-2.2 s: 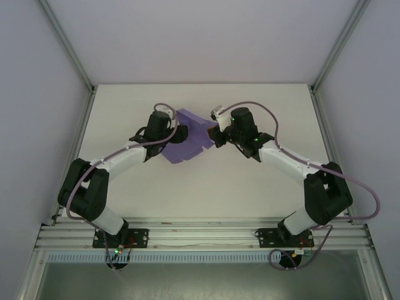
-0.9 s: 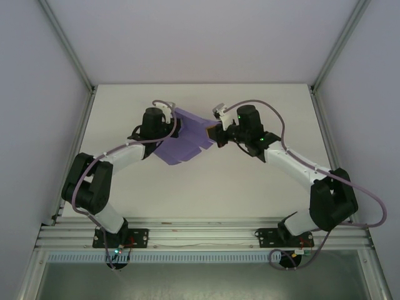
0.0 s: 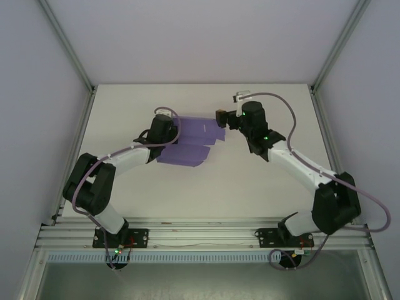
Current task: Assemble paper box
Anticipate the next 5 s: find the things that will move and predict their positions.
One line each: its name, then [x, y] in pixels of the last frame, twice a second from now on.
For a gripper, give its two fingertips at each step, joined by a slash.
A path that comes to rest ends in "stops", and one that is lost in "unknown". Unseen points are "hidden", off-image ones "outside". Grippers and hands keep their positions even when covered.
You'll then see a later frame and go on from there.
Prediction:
robot's right gripper: [218, 114]/[240, 104] [202, 129]/[220, 117] [198, 121]/[219, 113] [220, 130]/[242, 123] [220, 135]/[241, 130] [210, 128]/[230, 122] [203, 127]/[224, 120] [233, 123]/[254, 118] [225, 126]/[231, 123] [206, 135]/[210, 130] [201, 136]/[208, 128]

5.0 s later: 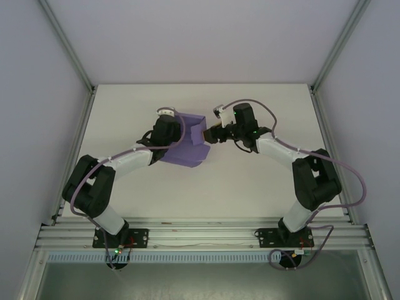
purple paper box: [184, 139] [186, 138] [191, 136] [196, 133] [200, 131] [204, 129] [203, 134] [200, 145] [200, 161] [200, 159] [200, 157]
robot's left gripper: [174, 124]/[175, 124] [175, 124]/[176, 124] [178, 125]/[179, 125] [178, 125]/[179, 125] [183, 121]/[183, 121] [185, 117]/[186, 117] [186, 120]/[186, 120] [182, 122]/[183, 122] [188, 147]/[189, 147] [192, 148]/[192, 149] [194, 143]/[196, 147]
robot's right gripper: [201, 136]/[208, 128] [201, 139]/[207, 131] [203, 137]/[209, 130] [206, 121]/[207, 121] [214, 113]/[215, 113] [217, 110]/[217, 110] [216, 116]/[224, 116] [208, 118]/[231, 112] [236, 124]/[259, 123] [240, 137]/[263, 135] [248, 136]/[271, 137]

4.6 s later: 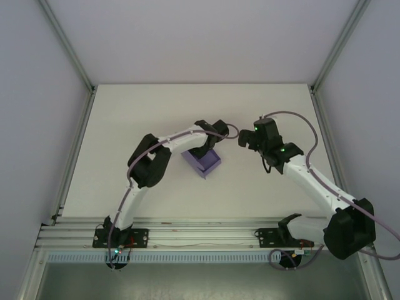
purple paper box: [199, 157] [201, 157] [194, 132] [197, 129] [200, 128] [200, 126] [201, 125] [202, 131] [201, 144] [199, 138] [196, 124]
robot's left gripper: [192, 147]/[193, 147] [195, 140]/[200, 149] [198, 112]/[213, 131] [194, 109]/[211, 124] [160, 111]/[180, 118] [167, 107]/[183, 120] [179, 105]/[186, 114] [174, 109]/[181, 123] [175, 116]/[181, 130] [182, 128]/[182, 129] [182, 111]/[183, 112]
robot's right gripper: [241, 137]/[264, 137] [248, 136]/[271, 137] [249, 135]/[273, 135] [242, 135]/[263, 134] [217, 131]/[234, 123] [217, 118]/[222, 112] [219, 114]/[219, 114] [222, 124]/[222, 124] [222, 133]/[222, 132] [221, 129]/[221, 129] [212, 116]/[213, 116]

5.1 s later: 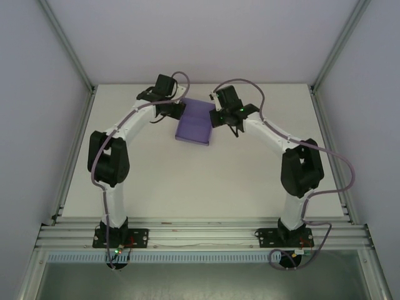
purple paper box: [196, 122] [203, 125] [199, 129] [197, 137] [194, 142] [193, 144] [194, 145] [195, 145] [195, 144] [194, 142] [193, 141]
robot's left gripper: [183, 110]/[183, 110] [190, 119]/[191, 119] [191, 119]/[191, 119] [186, 133]/[191, 133] [177, 129]/[198, 132] [167, 132]/[185, 128] [178, 142]/[190, 138] [182, 140]/[188, 139] [180, 139]/[183, 137] stops
robot's right gripper: [211, 116]/[212, 116] [212, 115]/[212, 115] [212, 123]/[212, 123] [211, 134]/[211, 134] [208, 138]/[208, 138] [207, 143]/[207, 143] [207, 158]/[214, 152] [210, 160]/[228, 149] [204, 138]/[222, 139] [201, 136]/[214, 141] [198, 136]/[204, 139]

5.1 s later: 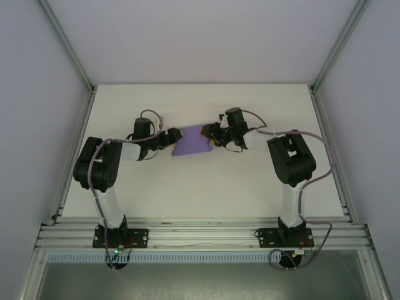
purple paper box: [193, 140] [201, 133] [201, 133] [202, 133] [202, 135] [200, 144] [199, 148] stops
robot's left gripper: [176, 138]/[184, 134] [185, 119]/[196, 139] [186, 124]/[193, 147] [187, 126]/[190, 139] [189, 130]/[191, 139] [187, 138]/[187, 147] [190, 145]/[190, 153] [193, 143]/[193, 151] [195, 143]/[194, 151] stops
robot's right gripper: [198, 135]/[203, 138] [207, 125]/[212, 131] [207, 128]/[211, 136] [206, 127]/[209, 135] [207, 127]/[211, 140] [232, 114]/[249, 127] [235, 134]/[251, 129] [215, 138]/[221, 134] [214, 137]/[216, 135] stops

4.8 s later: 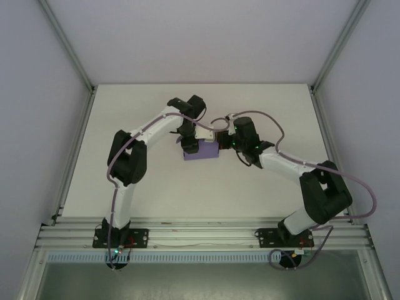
robot's left gripper: [196, 143]/[196, 152] [198, 139]/[199, 152] [183, 123]/[194, 143] [175, 138]/[183, 144] [179, 140]/[180, 141] [178, 142]/[179, 142] [181, 146]/[181, 146] [182, 146]/[183, 146] [184, 144]/[185, 144] [185, 143]/[186, 143] [181, 148]/[192, 150]
robot's right gripper: [215, 136]/[215, 136] [215, 136]/[215, 136] [212, 137]/[212, 137] [211, 138]/[211, 138] [211, 139]/[211, 139] [210, 143]/[210, 142] [211, 145]/[212, 145] [212, 147]/[213, 147] [210, 147]/[218, 143] [215, 133]/[226, 131] [215, 140]/[224, 139]

